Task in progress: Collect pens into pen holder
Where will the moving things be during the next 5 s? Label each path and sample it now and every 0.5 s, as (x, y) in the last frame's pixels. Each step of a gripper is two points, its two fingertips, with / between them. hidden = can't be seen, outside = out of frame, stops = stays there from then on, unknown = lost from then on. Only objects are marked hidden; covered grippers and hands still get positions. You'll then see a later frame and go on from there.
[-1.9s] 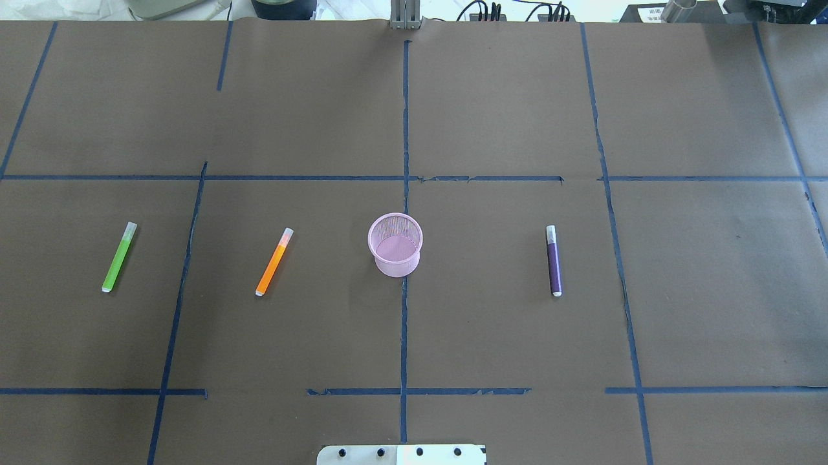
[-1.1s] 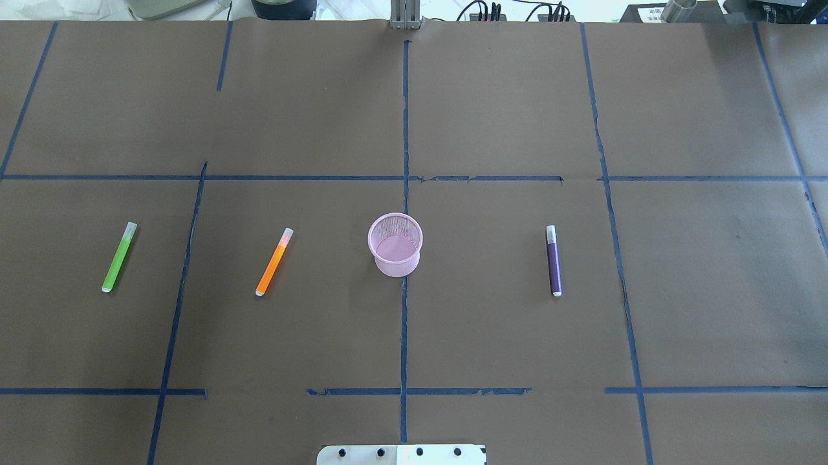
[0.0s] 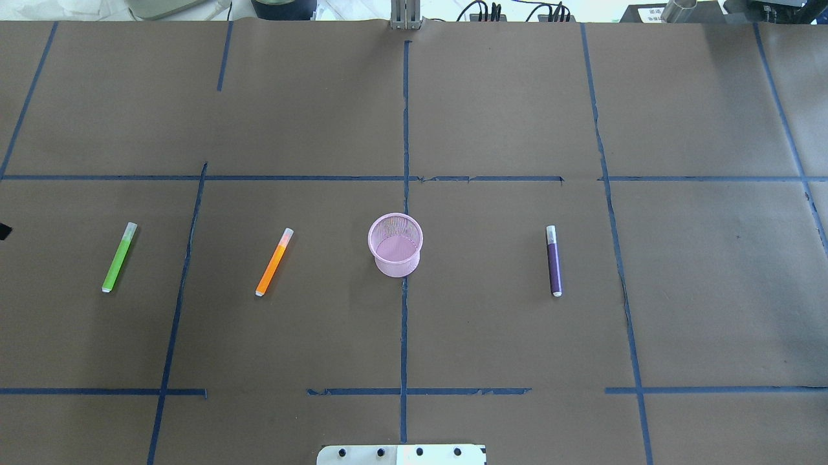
green highlighter pen: (119, 257) (119, 257) (119, 257) (119, 257) (119, 257) (130, 250) (144, 241) (184, 221) (294, 167) (332, 178) (363, 194)
robot's left gripper: outside/(3, 234) (67, 228)/(102, 244) (85, 228)/(122, 241) (98, 230)/(136, 243) (107, 239)/(138, 249) (117, 245)/(134, 251) (139, 237)/(147, 239) (209, 191)/(215, 195) (301, 152)/(309, 156) (375, 182)/(384, 187) (393, 193)/(403, 197)

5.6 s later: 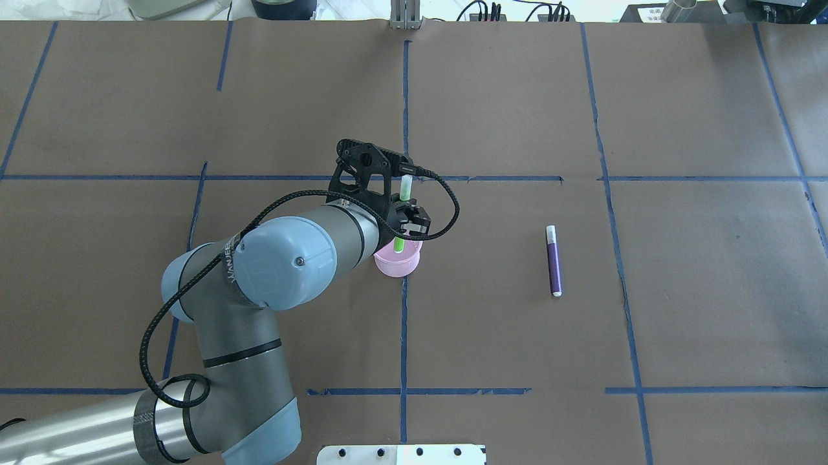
green highlighter pen: (402, 214) (393, 240) stops
robot's left gripper: (398, 200)/(413, 205) (379, 188)/(427, 204) (323, 156)/(370, 172) (221, 137)/(265, 156) (210, 136)/(253, 155) stops
robot's right gripper: outside outside outside outside outside outside outside outside outside (824, 192)/outside (716, 135)/(724, 133)

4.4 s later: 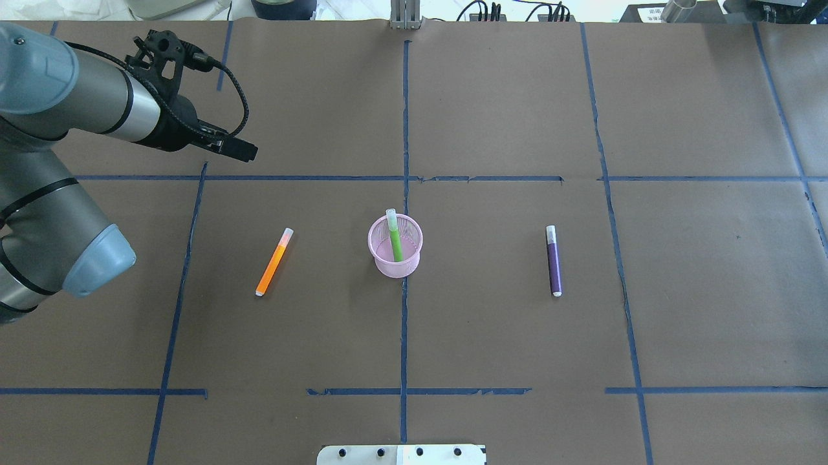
yellow highlighter pen: hidden (779, 172) (649, 127) (504, 141) (440, 156) (408, 180) (399, 225) hidden hidden hidden (399, 238)
robot's left gripper: (210, 135)/(254, 154) (211, 136)/(254, 155) (212, 139)/(255, 158) (213, 140)/(256, 159) (214, 140)/(257, 158) (214, 140)/(257, 159) (215, 141)/(258, 159) (219, 149)/(262, 166) (251, 204)/(291, 220) (259, 236)/(300, 253) (259, 244)/(296, 261)
robot's right gripper: outside (741, 147)/(748, 145) (605, 108)/(613, 107) (491, 125)/(500, 125) (436, 142)/(446, 142) (404, 168)/(415, 169) (394, 195)/(404, 194) (380, 199)/(410, 199) (401, 171)/(454, 174) (469, 145)/(522, 150) (497, 140)/(549, 144)

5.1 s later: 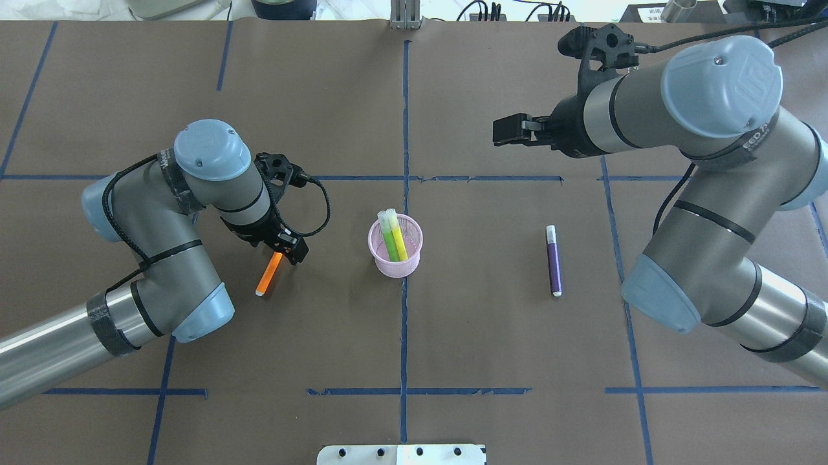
orange highlighter pen: (274, 262) (272, 260) (290, 233) (329, 209) (374, 204) (396, 223) (410, 248) stops
robot's left gripper: (261, 246)/(294, 261) (273, 253)/(283, 257) (291, 229)/(299, 233) (331, 177)/(340, 180) (376, 182)/(385, 185) (388, 194)/(397, 196) (377, 193)/(402, 200) (357, 183)/(403, 198) (312, 167)/(357, 184) (295, 167)/(339, 183) (293, 168)/(337, 183)
robot's right gripper: (498, 140)/(550, 144) (499, 140)/(550, 144) (504, 134)/(556, 139) (527, 131)/(578, 135) (534, 129)/(585, 132) (535, 130)/(586, 132) (536, 131)/(586, 133) (541, 151)/(591, 153) (531, 206)/(578, 207) (536, 238)/(579, 240) (533, 252)/(575, 255)

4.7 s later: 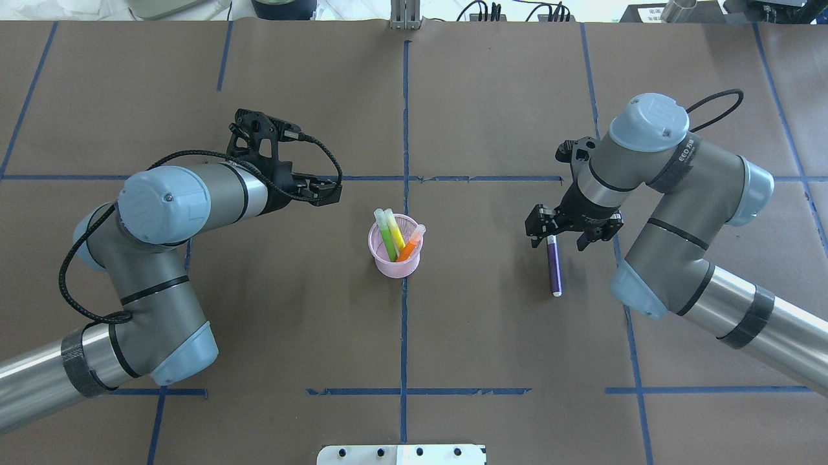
purple highlighter pen: (554, 261) (554, 261) (554, 261) (554, 261) (527, 232) (471, 194) (431, 196) (400, 213) hidden hidden hidden
robot's left gripper: (293, 168)/(338, 184) (291, 168)/(335, 183) (291, 168)/(335, 183) (291, 168)/(335, 183) (291, 167)/(335, 182) (257, 169)/(301, 184) (246, 167)/(290, 182) (244, 167)/(288, 182) (245, 167)/(289, 181) (238, 172)/(282, 187) (159, 170)/(199, 194)
robot's right gripper: (535, 245)/(577, 248) (535, 256)/(574, 258) (540, 260)/(569, 261) (548, 257)/(557, 258) (527, 232)/(535, 233) (471, 187)/(481, 188) (411, 194)/(422, 194) (394, 204)/(404, 204) (391, 212)/(405, 212) (370, 204)/(420, 203) (447, 167)/(499, 168)

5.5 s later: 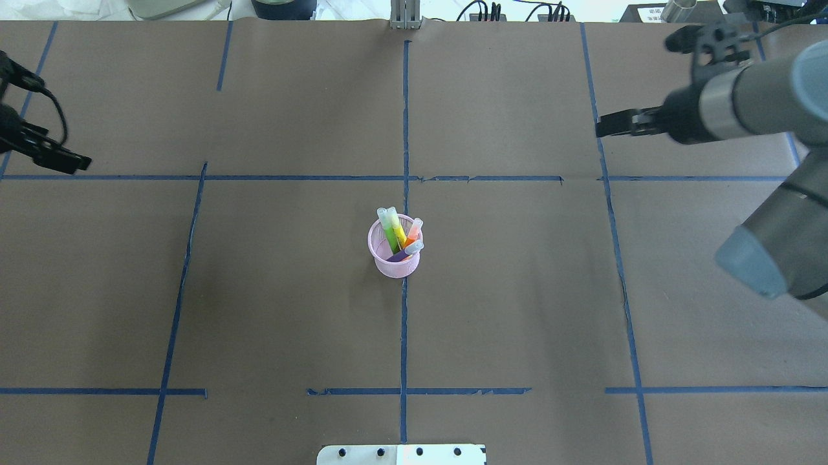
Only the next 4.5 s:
robot's left gripper: (54, 140)/(94, 167) outside outside outside outside outside outside outside outside outside
robot's right gripper: (594, 133)/(642, 130) (766, 114)/(808, 108) outside outside outside outside outside outside outside outside

